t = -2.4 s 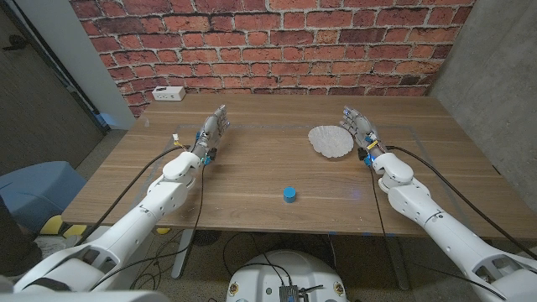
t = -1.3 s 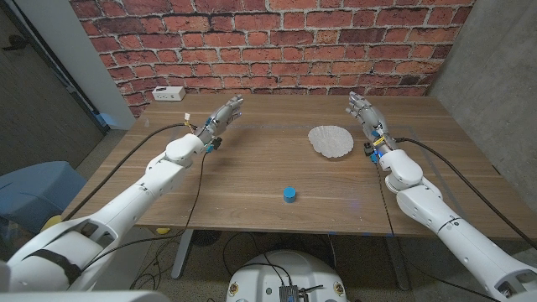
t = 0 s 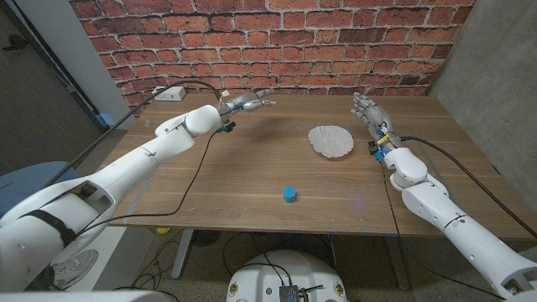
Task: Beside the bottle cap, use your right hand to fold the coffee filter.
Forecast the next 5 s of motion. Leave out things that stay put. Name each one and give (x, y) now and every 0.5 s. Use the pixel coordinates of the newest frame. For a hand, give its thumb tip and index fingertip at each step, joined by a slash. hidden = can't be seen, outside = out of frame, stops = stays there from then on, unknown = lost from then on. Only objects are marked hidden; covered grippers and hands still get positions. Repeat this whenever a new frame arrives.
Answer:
left robot hand: (275, 103)/(274, 91) (284, 109)/(283, 95) (293, 115)/(293, 99) (299, 122)/(302, 106) (304, 129)/(309, 115) (307, 134)/(313, 122) (308, 139)/(315, 127) (309, 143)/(317, 133) (311, 146)/(319, 137) (311, 150)/(319, 142) (309, 154)/(319, 148)
right robot hand: (352, 111)/(355, 94) (352, 111)/(356, 94) (353, 111)/(358, 94) (356, 112)/(361, 95) (358, 113)/(363, 97) (360, 115)/(365, 99) (362, 117)/(368, 101) (363, 119)/(369, 103) stops

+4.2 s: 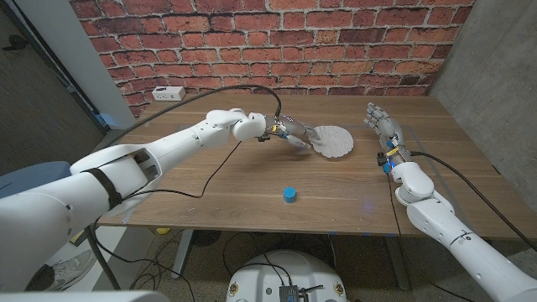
white paper coffee filter: (331, 141) (330, 141) (330, 140) (329, 140) (329, 139) (329, 139) (324, 141) (318, 144) stops
left robot hand: (311, 148)/(320, 138) (310, 152)/(319, 145) (309, 156)/(319, 151) (309, 157)/(319, 151) (310, 157)/(319, 150) (310, 158)/(320, 150) (310, 158)/(319, 150) (309, 159)/(318, 151) (308, 158)/(316, 152) stops
right robot hand: (364, 121)/(370, 104) (365, 122)/(370, 105) (365, 122)/(370, 106) (359, 126)/(365, 110) (353, 129)/(359, 115) (346, 129)/(351, 117) (335, 128)/(338, 115) (324, 130)/(327, 114) (318, 130)/(321, 115) (317, 131)/(317, 119) (315, 132)/(313, 123)

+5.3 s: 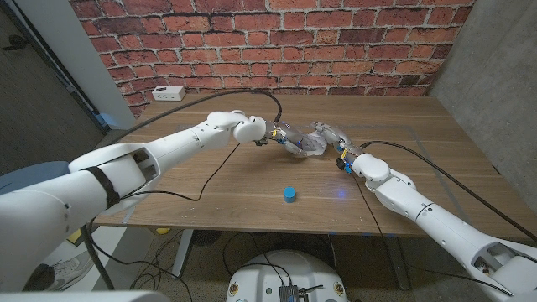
left robot hand: (306, 155)/(313, 149) (302, 148)/(305, 141) (305, 128)/(309, 117) (304, 102)/(311, 86) (302, 90)/(309, 74) (302, 88)/(309, 71) (303, 87)/(310, 70) (304, 87)/(311, 70) (304, 88)/(311, 70) (302, 89)/(310, 71) (301, 90)/(308, 73)
right robot hand: (315, 133)/(311, 125) (314, 133)/(310, 126) (311, 135)/(307, 127) (307, 139)/(304, 131) (298, 141)/(302, 134) (296, 146)/(302, 138) (293, 147)/(301, 139) (289, 148)/(297, 138) (290, 148)/(298, 138) (297, 139)/(300, 129) (304, 130)/(301, 120)

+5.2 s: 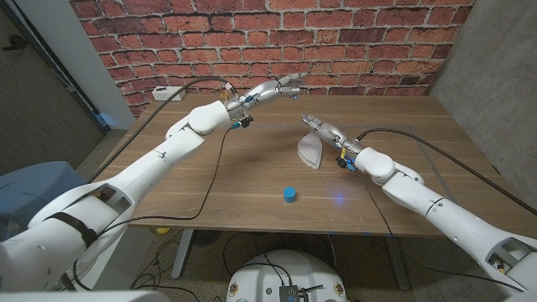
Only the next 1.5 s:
left robot hand: (300, 91)/(308, 74) (289, 92)/(296, 77) (278, 94)/(283, 81) (271, 95)/(276, 83)
right robot hand: (307, 127)/(302, 116) (315, 120)/(311, 106) (322, 112)/(321, 96) (326, 108)/(326, 91)

